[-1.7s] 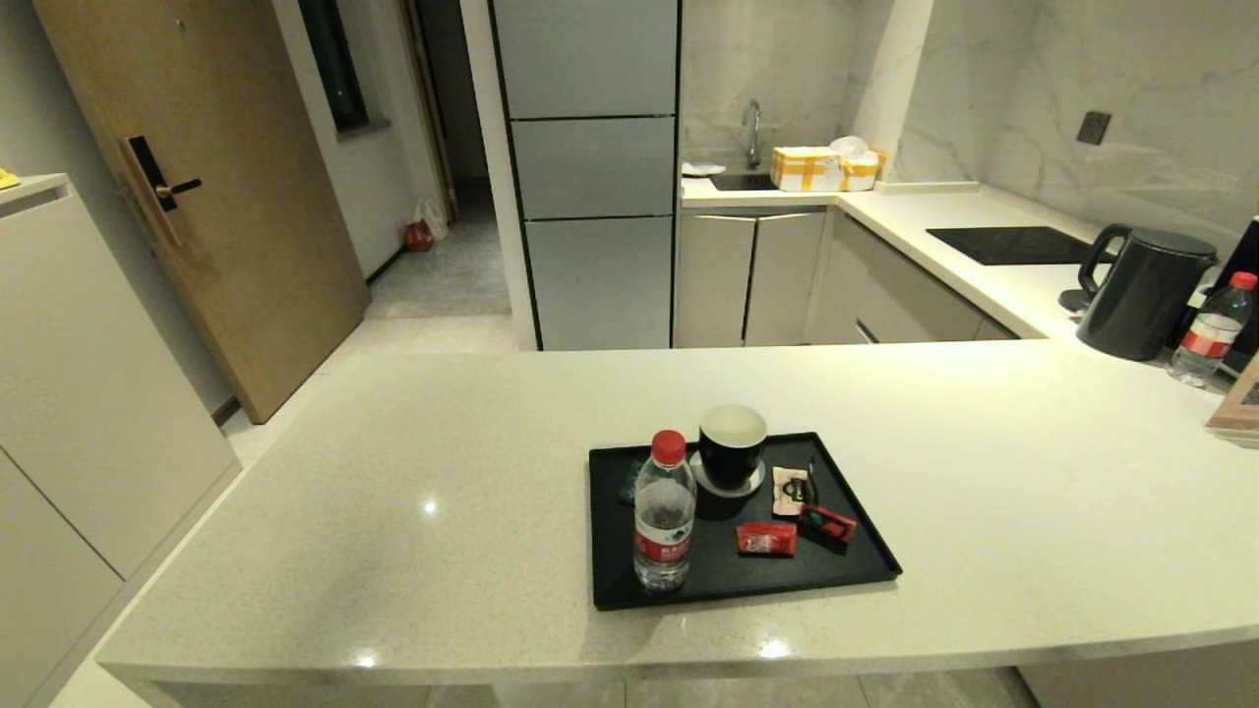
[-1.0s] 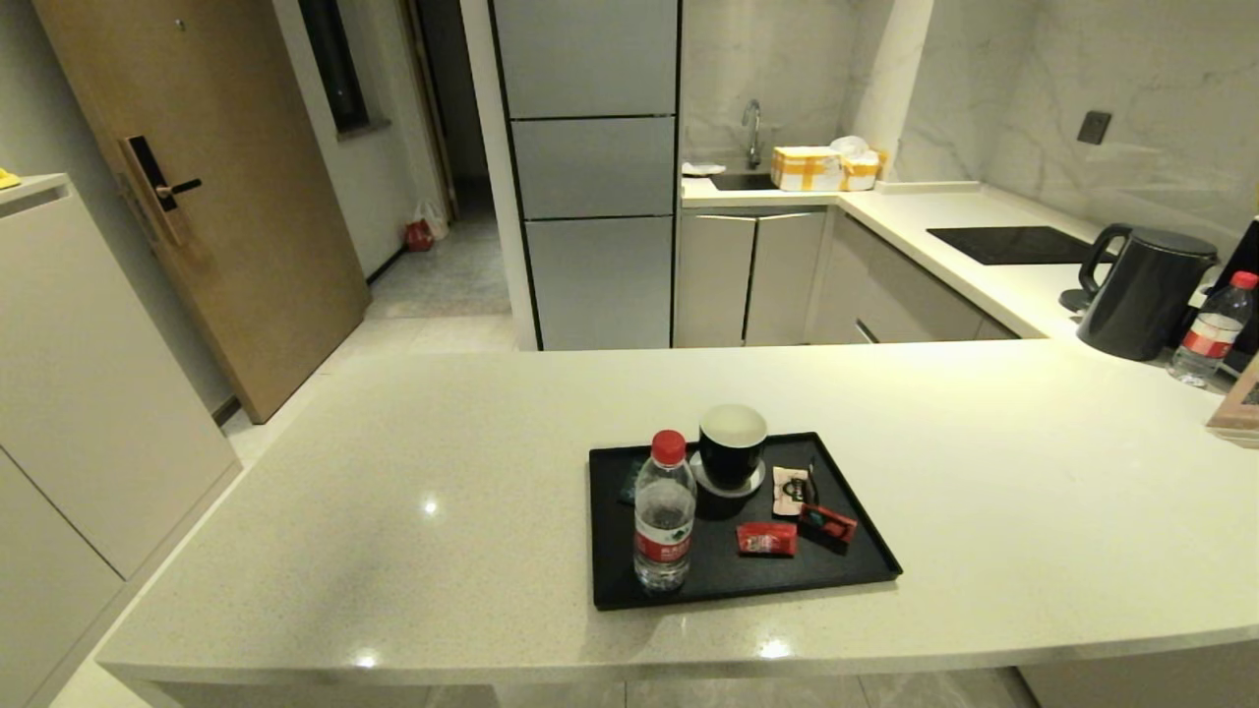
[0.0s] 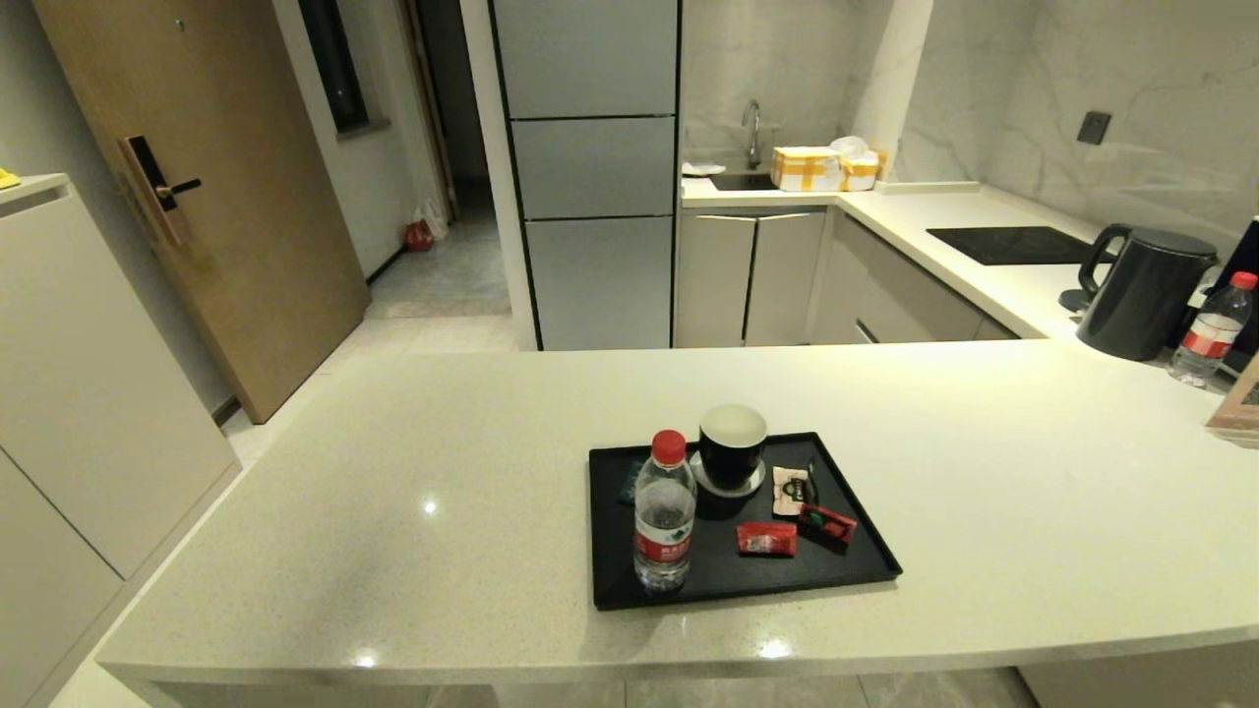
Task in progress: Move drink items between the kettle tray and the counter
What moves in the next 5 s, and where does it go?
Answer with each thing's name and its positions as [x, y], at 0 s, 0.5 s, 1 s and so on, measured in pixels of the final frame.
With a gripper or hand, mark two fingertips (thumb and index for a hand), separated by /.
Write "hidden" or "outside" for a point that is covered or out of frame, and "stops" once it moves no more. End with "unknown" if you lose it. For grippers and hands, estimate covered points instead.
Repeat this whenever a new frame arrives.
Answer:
robot's right gripper: outside [1006, 558]/[1009, 558] [879, 492]/[881, 492] [856, 511]/[880, 514] [810, 509]/[864, 512] [801, 511]/[861, 504] [813, 517]/[872, 502] [822, 529]/[877, 503] [822, 532]/[877, 505] [817, 544]/[871, 509] [802, 536]/[855, 499]

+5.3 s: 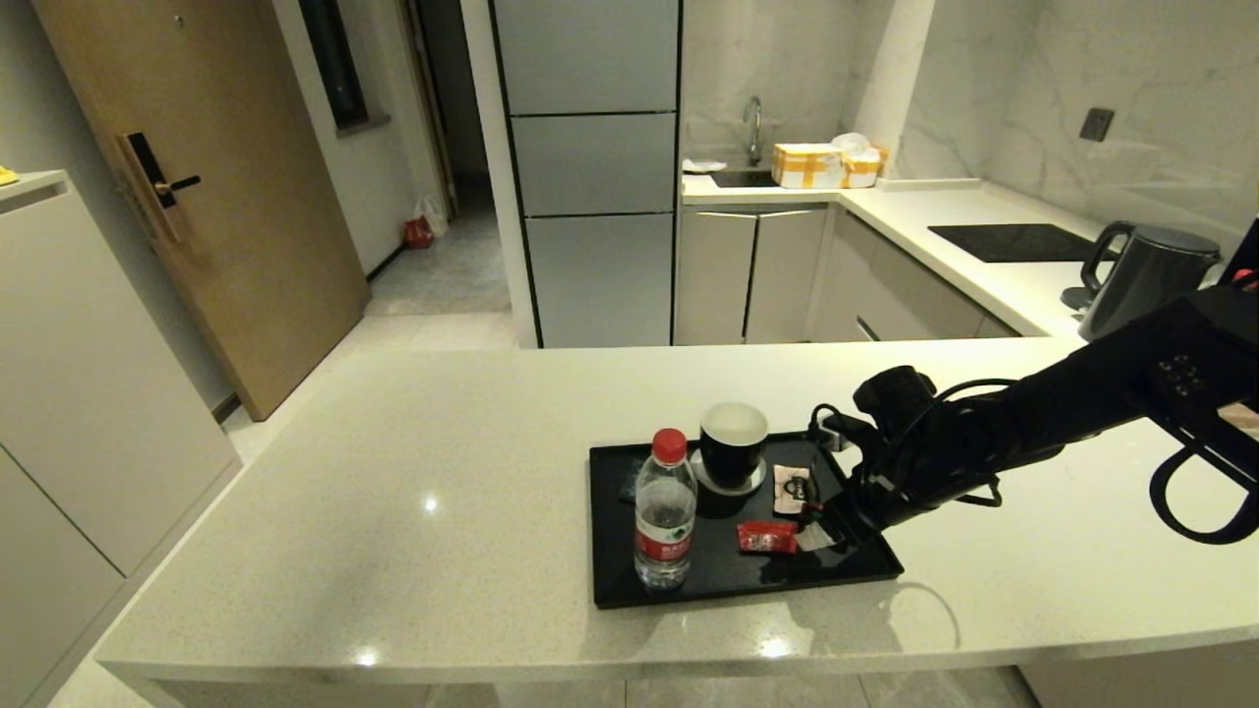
red and dark green sachet: [830, 529] [830, 528] [835, 507] [844, 468] [884, 467] [953, 497] [987, 518] [977, 521] stops
pale pink sachet: [793, 490] [793, 488] [794, 480] [797, 465] stops
human hand on the right: outside [333, 348]/[344, 354] [359, 315]/[369, 322] [409, 253]/[417, 263] outside outside outside outside outside outside outside
robot's right gripper: [802, 539]/[856, 502] [814, 531]/[842, 512] [828, 524]/[830, 523] [831, 481]/[832, 480] [896, 445]/[898, 446] [972, 481]/[974, 481] [975, 502]/[977, 502] [948, 500]/[969, 504] [933, 493]/[995, 506] [943, 474]/[1027, 490] [894, 493]/[949, 495]

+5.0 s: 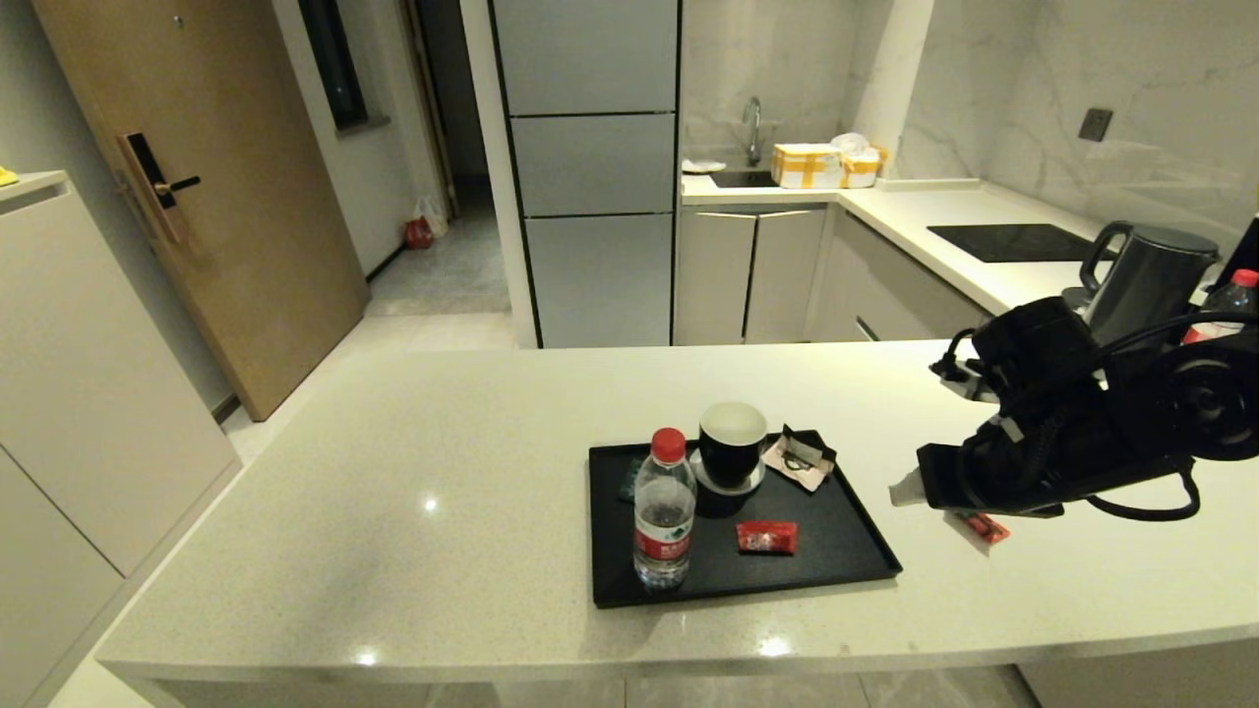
robot's right gripper: [894, 493]/[949, 495] [873, 502]/[875, 502] [843, 484]/[845, 484] [870, 506]/[872, 505] [872, 517]/[874, 515] [823, 513]/[825, 511] [785, 509]/[786, 508] [774, 510]/[775, 508] [762, 521]/[781, 494] [758, 535]/[787, 488] [756, 549]/[790, 495]

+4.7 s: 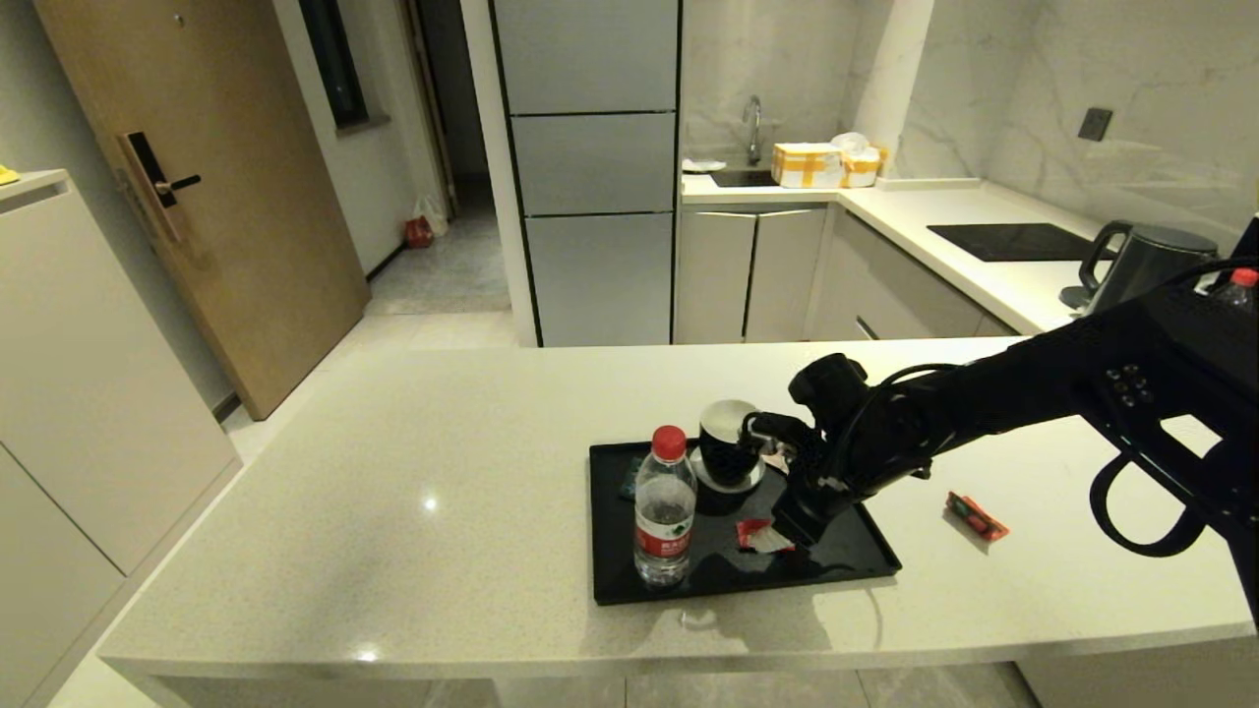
red sachet: [767, 537] [767, 537] [767, 537] [767, 537] [769, 537] [792, 503] [874, 437] [992, 444] [1045, 474] [1048, 503] [1048, 521]
robot's right gripper: [757, 541]/[789, 490] [753, 552]/[788, 497] [744, 560]/[779, 501] [752, 552]/[776, 510] [765, 530]/[766, 528] [770, 504]/[771, 503] [868, 417]/[870, 417] [985, 424]/[987, 424] [1031, 452]/[1033, 453] [1036, 483]/[1039, 484] [1020, 480]/[1079, 499]

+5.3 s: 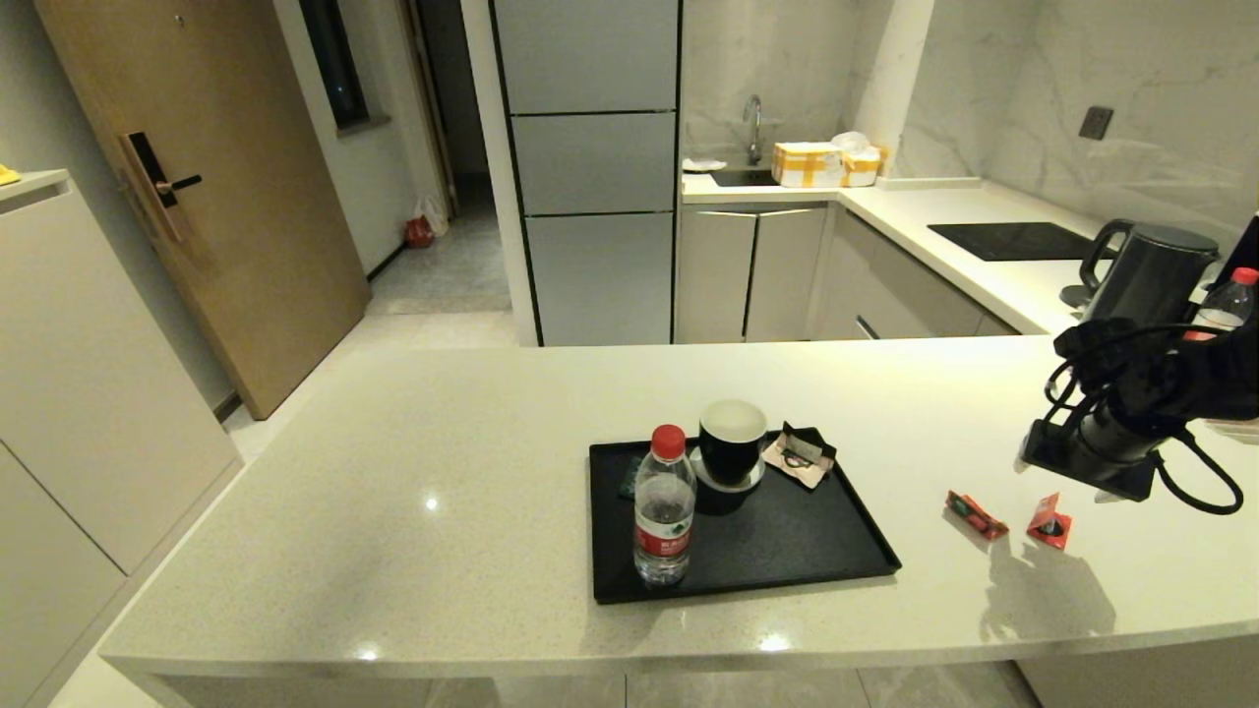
robot's right gripper: [1017, 461]/[1092, 486] [981, 423]/[1049, 438] [1019, 416]/[1022, 417] [1221, 401]/[1225, 402] outside outside outside outside outside stops

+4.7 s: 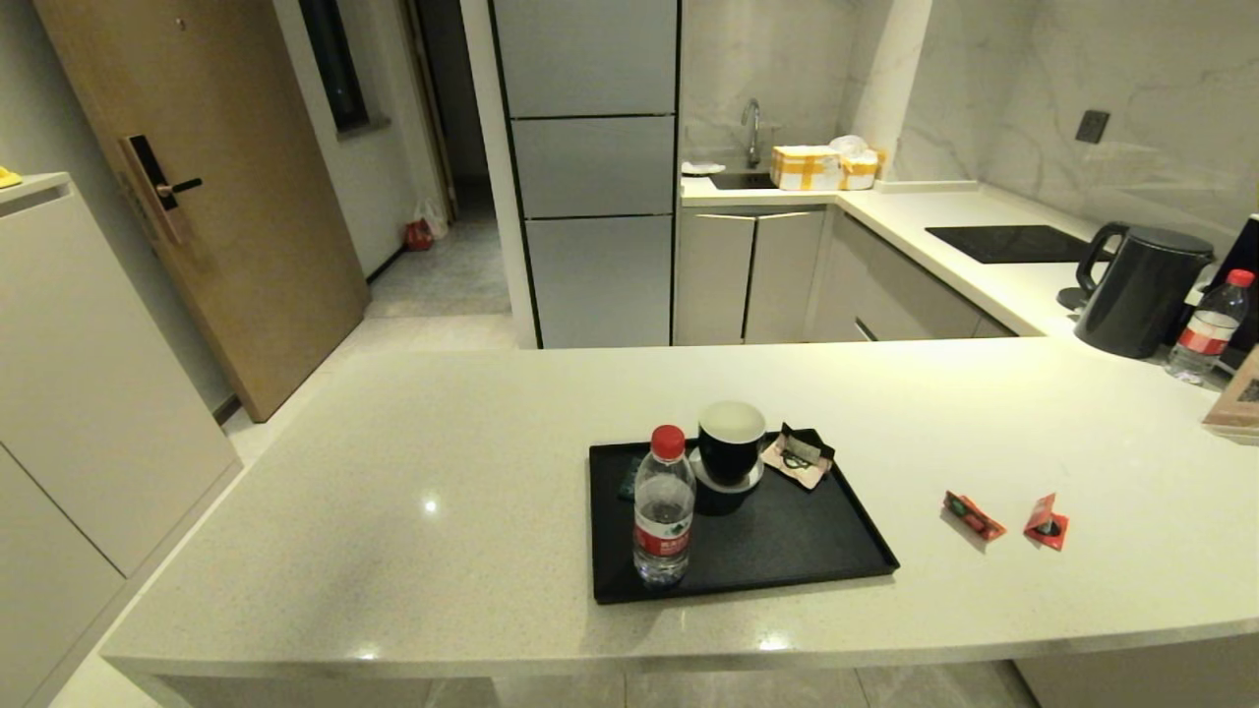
robot's right gripper: outside outside outside outside outside outside [1141, 536]/[1145, 537] [1008, 441]/[1010, 442] [979, 481]/[982, 481] [987, 502]/[989, 502] [987, 516]/[989, 516]

